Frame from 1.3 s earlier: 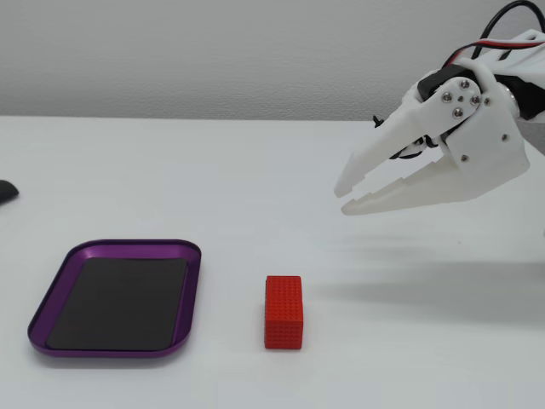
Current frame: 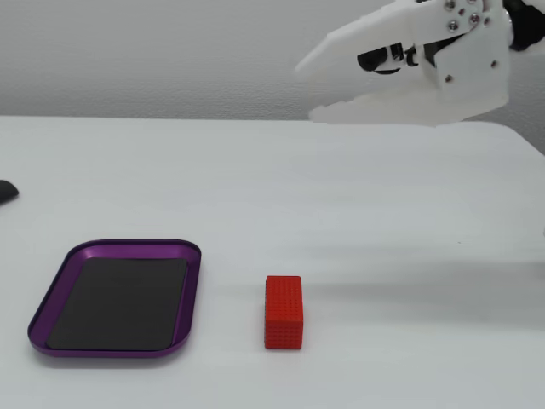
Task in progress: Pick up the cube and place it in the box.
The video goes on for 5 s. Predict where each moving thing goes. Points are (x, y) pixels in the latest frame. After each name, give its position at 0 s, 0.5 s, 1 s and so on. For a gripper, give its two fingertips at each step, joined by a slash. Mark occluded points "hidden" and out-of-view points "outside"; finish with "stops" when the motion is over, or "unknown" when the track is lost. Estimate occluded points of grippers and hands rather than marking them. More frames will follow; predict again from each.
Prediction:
red block: (284, 312) (284, 312) (284, 312) (284, 312) (282, 311) (263, 291) (221, 247) (180, 203) (145, 231) (124, 277) (118, 288)
white robot gripper: (297, 72)/(310, 116) (261, 171)/(317, 198) (235, 259)/(323, 272) (246, 301)/(330, 310) (251, 322)/(321, 327) (235, 306)/(284, 312) (194, 256)/(237, 273) (153, 205)/(190, 234) (117, 235)/(155, 263) (108, 273)/(154, 297) (89, 163)/(143, 206)

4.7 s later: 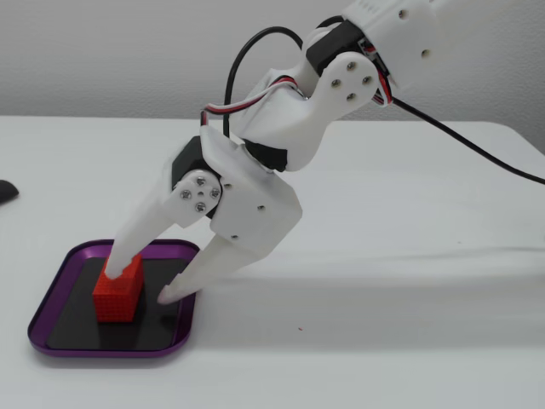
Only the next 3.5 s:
white robot gripper: (111, 276)/(160, 301) (75, 87)/(132, 143) (217, 96)/(266, 151) (290, 129)/(324, 182) (325, 168)/(339, 198) (336, 186)/(340, 202) stops

